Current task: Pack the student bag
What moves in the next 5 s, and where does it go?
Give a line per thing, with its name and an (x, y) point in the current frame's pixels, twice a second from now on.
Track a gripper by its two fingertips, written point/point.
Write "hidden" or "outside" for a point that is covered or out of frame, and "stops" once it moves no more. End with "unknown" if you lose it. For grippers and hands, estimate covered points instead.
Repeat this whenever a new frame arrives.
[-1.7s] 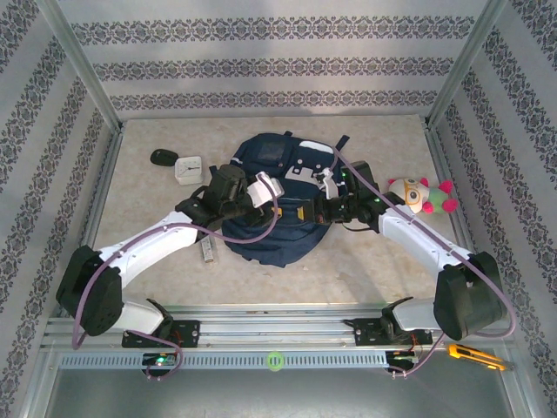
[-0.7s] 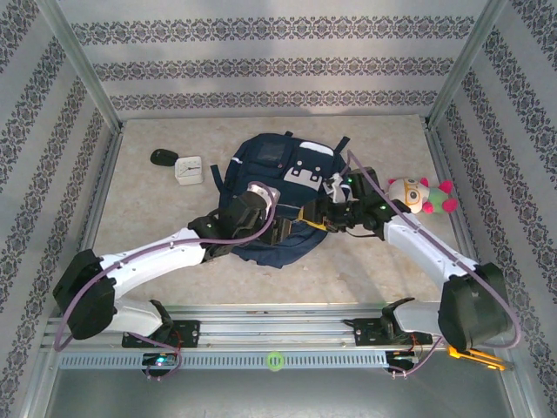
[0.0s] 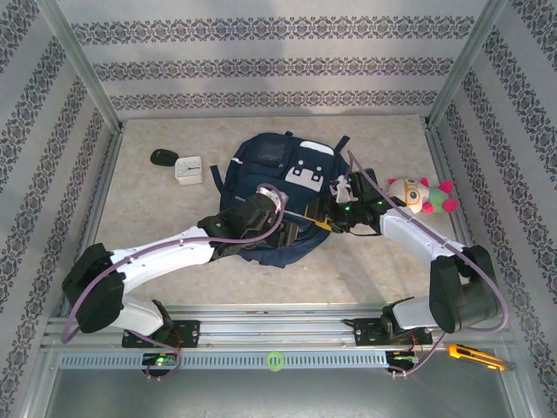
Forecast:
navy blue backpack: (280, 198) (280, 197) (280, 196) (279, 195) (280, 195) (286, 196) (290, 198) (292, 199) (294, 203) (296, 209) (297, 213)
robot's left gripper: (277, 224)/(293, 229) (273, 225)/(289, 231) (276, 222)/(293, 227) (286, 223)/(295, 225) (290, 223)/(290, 223) (261, 222)/(261, 222) (248, 218)/(248, 218) (252, 218)/(252, 218) (236, 208)/(236, 208) (231, 193)/(232, 194) (201, 202)/(218, 197)
robot's right gripper: (305, 215)/(316, 222) (304, 212)/(309, 216) (304, 204)/(304, 205) (304, 203)/(304, 204) (308, 200)/(308, 201) (314, 201)/(314, 202) (309, 205)/(321, 203) (265, 220)/(273, 204) (276, 209)/(276, 207) (293, 212)/(293, 210) (288, 203)/(289, 202)

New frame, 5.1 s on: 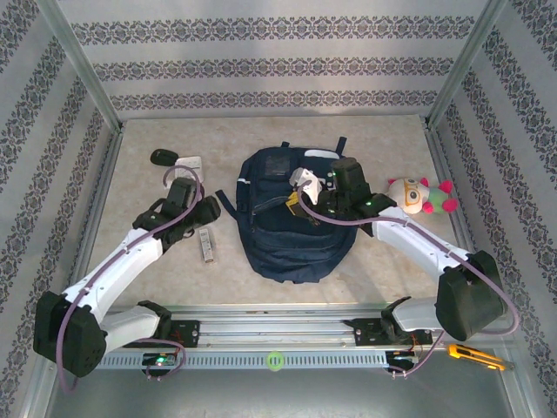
small white rectangular stick: (206, 246) hidden hidden hidden (238, 209) (280, 226) hidden (301, 218) hidden hidden hidden
robot's left gripper: (196, 213)/(213, 206) (193, 247)/(210, 240) (201, 247)/(219, 241) (210, 241)/(215, 240) (234, 221)/(238, 225) (272, 225)/(272, 231) (289, 208)/(289, 217) (286, 207)/(286, 227) (234, 182)/(245, 206) (240, 205)/(241, 230) (239, 207)/(240, 232)
robot's right gripper: (286, 204)/(287, 203) (284, 205)/(285, 204) (284, 206)/(284, 205) (283, 206)/(284, 205) (286, 201)/(286, 200) (284, 195)/(285, 194) (285, 194)/(285, 193) (284, 192)/(285, 191) (280, 213)/(285, 205) (277, 228)/(281, 222) (284, 241)/(288, 237)

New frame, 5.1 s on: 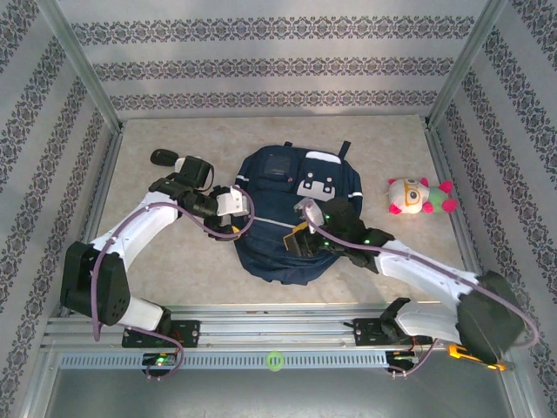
navy blue backpack: (296, 212) (296, 212) (296, 212) (296, 212) (296, 212) (292, 215) (286, 217) (273, 209) (267, 207) stops
robot's left gripper: (239, 207)/(239, 232) (243, 208)/(241, 232) (245, 216)/(244, 230) (244, 223)/(245, 236) (248, 224)/(249, 227) (247, 231)/(248, 237) (248, 235)/(249, 240) (262, 250)/(262, 257) (261, 236)/(262, 261) (255, 216)/(251, 242) (257, 235)/(257, 235)
robot's right gripper: (285, 239)/(294, 232) (315, 228)/(329, 230) (314, 238)/(327, 243) (314, 237)/(327, 242) (314, 236)/(327, 241) (314, 236)/(327, 242) (314, 233)/(325, 238) (310, 203)/(321, 208) (322, 180)/(333, 184) (297, 229)/(309, 226) (308, 227)/(320, 229)

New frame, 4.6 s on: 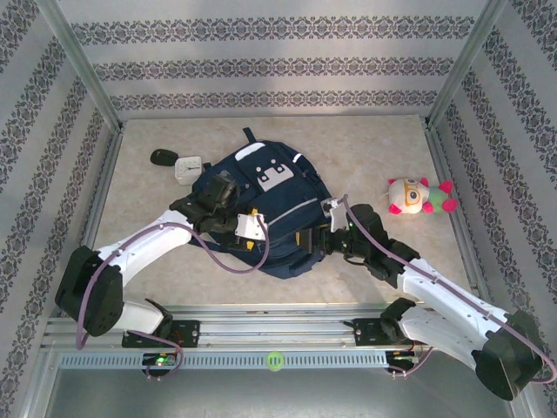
navy blue backpack: (266, 207) (269, 208) (271, 210) (273, 211) (275, 210) (276, 209) (275, 210) (270, 212) (270, 212) (272, 212) (291, 207)
robot's left gripper: (256, 219)/(251, 242) (259, 236)/(259, 236) (270, 231)/(270, 231) (274, 232)/(274, 232) (275, 232)/(275, 232) (278, 228)/(278, 228) (277, 228)/(277, 228) (266, 223)/(272, 238) (210, 214)/(232, 213) (210, 235)/(228, 229) (228, 204)/(247, 201)
robot's right gripper: (297, 235)/(309, 232) (311, 224)/(322, 226) (295, 241)/(307, 239) (278, 238)/(292, 235) (286, 233)/(297, 229) (298, 230)/(300, 229) (313, 226)/(313, 226) (320, 229)/(320, 229) (319, 237)/(319, 237) (313, 246)/(313, 246) (301, 254)/(301, 254)

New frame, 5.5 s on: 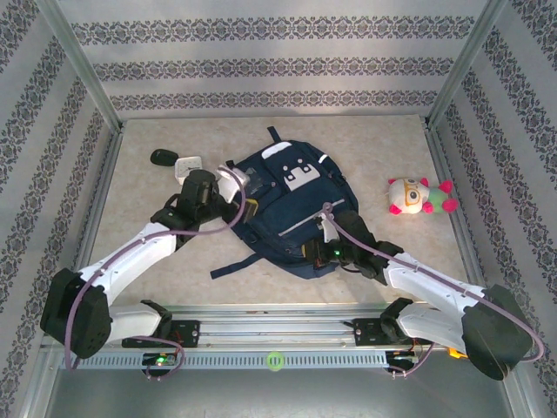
navy blue backpack: (290, 207) (288, 207) (285, 206) (282, 207) (278, 208) (278, 208) (278, 208) (278, 208) (273, 212) (269, 215) (267, 218)
robot's left gripper: (238, 190)/(254, 203) (292, 227)/(292, 250) (291, 237)/(291, 237) (270, 236)/(270, 236) (266, 217)/(270, 238) (299, 229)/(302, 242) (264, 234)/(264, 236) (287, 220)/(291, 241) (303, 224)/(304, 228) (278, 230)/(278, 230) (272, 224)/(275, 244)
robot's right gripper: (304, 249)/(304, 249) (304, 249)/(304, 249) (311, 240)/(311, 240) (328, 230)/(328, 230) (323, 232)/(323, 232) (323, 232)/(323, 232) (328, 228)/(328, 228) (325, 227)/(325, 227) stops

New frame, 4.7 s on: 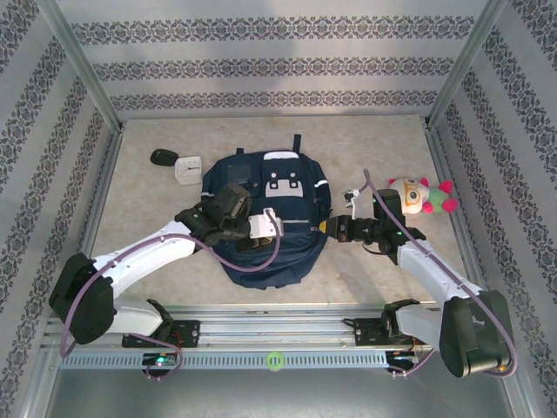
robot's left gripper: (270, 234)/(270, 235) (292, 220)/(296, 244) (299, 231)/(300, 235) (294, 236)/(294, 237) (293, 235)/(293, 236) (293, 236)/(293, 237) (293, 236)/(293, 237) (292, 237)/(292, 238) (287, 232)/(289, 242) (241, 209)/(262, 221) (228, 225)/(247, 228)
robot's right gripper: (322, 226)/(322, 226) (322, 225)/(322, 225) (322, 225)/(322, 225) (314, 230)/(315, 230) (308, 236)/(310, 235) (304, 236)/(306, 235) (303, 237)/(308, 235) (313, 228)/(314, 228) (315, 217)/(320, 218) (317, 213)/(331, 213) (311, 226)/(318, 227)

